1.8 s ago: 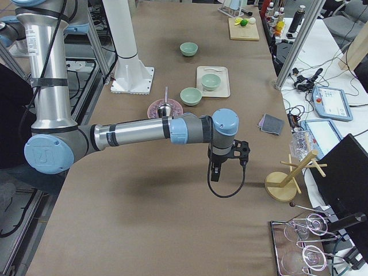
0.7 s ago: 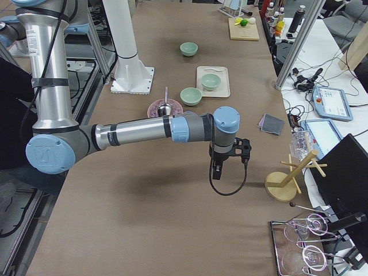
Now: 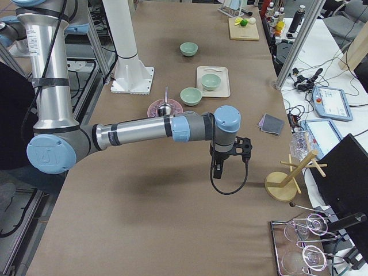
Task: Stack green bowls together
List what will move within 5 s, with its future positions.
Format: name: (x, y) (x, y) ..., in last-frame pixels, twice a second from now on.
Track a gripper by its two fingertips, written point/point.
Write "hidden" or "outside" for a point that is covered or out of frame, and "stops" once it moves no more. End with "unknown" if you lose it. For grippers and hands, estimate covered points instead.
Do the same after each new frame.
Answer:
robot's left gripper: outside outside outside outside outside outside/(214, 5) (213, 23)/(213, 26) (205, 36)/(205, 39) (197, 42)/(197, 44) (190, 42)/(189, 44) (188, 45)/(187, 46)
robot's right gripper: (218, 157)/(217, 176) (218, 157)/(216, 176) (218, 157)/(217, 176) (218, 156)/(217, 176) (218, 156)/(217, 175) (217, 153)/(216, 172) (216, 145)/(216, 164) (216, 142)/(216, 160) (218, 138)/(217, 156) stops

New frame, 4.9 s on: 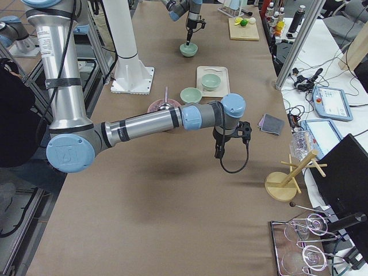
green bowl: (189, 49) (188, 49) (188, 48) (191, 45) (202, 35) (205, 33) (206, 32) (208, 30) (209, 29) stops
robot's left gripper: (188, 45)/(187, 46) (188, 45)/(188, 46) (189, 46)/(189, 46) (192, 38)/(192, 38) (201, 32)/(201, 32) (204, 31)/(204, 31) (205, 30)/(205, 30) (206, 28)/(206, 28) stops
robot's right gripper: (218, 139)/(217, 156) (217, 139)/(217, 156) (217, 138)/(217, 156) (217, 128)/(219, 144) (206, 106)/(213, 119) (203, 91)/(212, 103) (199, 92)/(208, 101) (198, 96)/(206, 104) (200, 99)/(203, 103) (200, 99)/(200, 99) (203, 98)/(204, 99)

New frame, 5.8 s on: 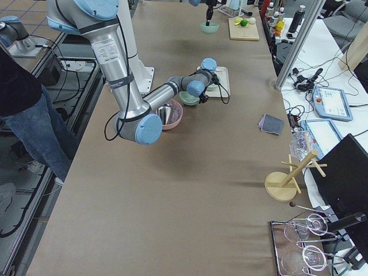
green bowl: (209, 28) (210, 28) (210, 29) (210, 44) (210, 59) (210, 70) (210, 73) (210, 75) (210, 77) stops
green bowl: (190, 97) (195, 91) (200, 86) (206, 87) (211, 87) (215, 88) (216, 88) (216, 86) (216, 82) (216, 79) (214, 76)
robot's left gripper: (207, 26)/(207, 26) (207, 26)/(207, 26) (207, 27)/(208, 27) (213, 38)/(213, 38) (212, 56)/(213, 57) (209, 68)/(209, 68) (209, 70)/(209, 71) (210, 71)/(210, 71) (213, 68)/(214, 69) (221, 49)/(225, 51) (225, 31)/(230, 30)
robot's right gripper: (193, 94)/(200, 103) (197, 97)/(199, 99) (203, 91)/(203, 92) (211, 89)/(211, 89) (220, 94)/(220, 94) (222, 96)/(222, 96) (222, 95)/(222, 96) (222, 95)/(222, 96) (222, 94)/(222, 95) (221, 86)/(221, 86) (218, 83)/(218, 84)

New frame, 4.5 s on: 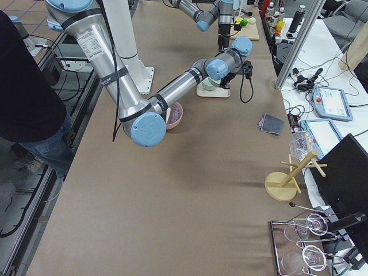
robot's left gripper: (221, 48)/(226, 49) (225, 30)/(230, 30) (226, 27)/(230, 27) (226, 28)/(230, 28) (226, 28)/(230, 28) (226, 28)/(230, 28) (226, 28)/(230, 28) (229, 26)/(233, 25) (235, 13)/(238, 14) outside outside
robot's right gripper: (220, 85)/(220, 86) (218, 83)/(218, 84) (213, 81)/(213, 82) (210, 81)/(210, 81) (212, 82)/(212, 82) (213, 82)/(213, 83) (214, 78)/(214, 88) (224, 75)/(223, 89) (244, 94)/(242, 109) (251, 138)/(255, 150) (234, 167)/(238, 184)

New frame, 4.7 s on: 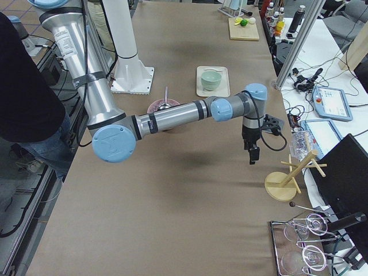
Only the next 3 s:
robot's right gripper: (247, 150)/(253, 163) (226, 175)/(228, 194) (209, 189)/(208, 209) (209, 186)/(207, 207) (217, 168)/(215, 188) (216, 165)/(215, 186) (217, 165)/(215, 185)

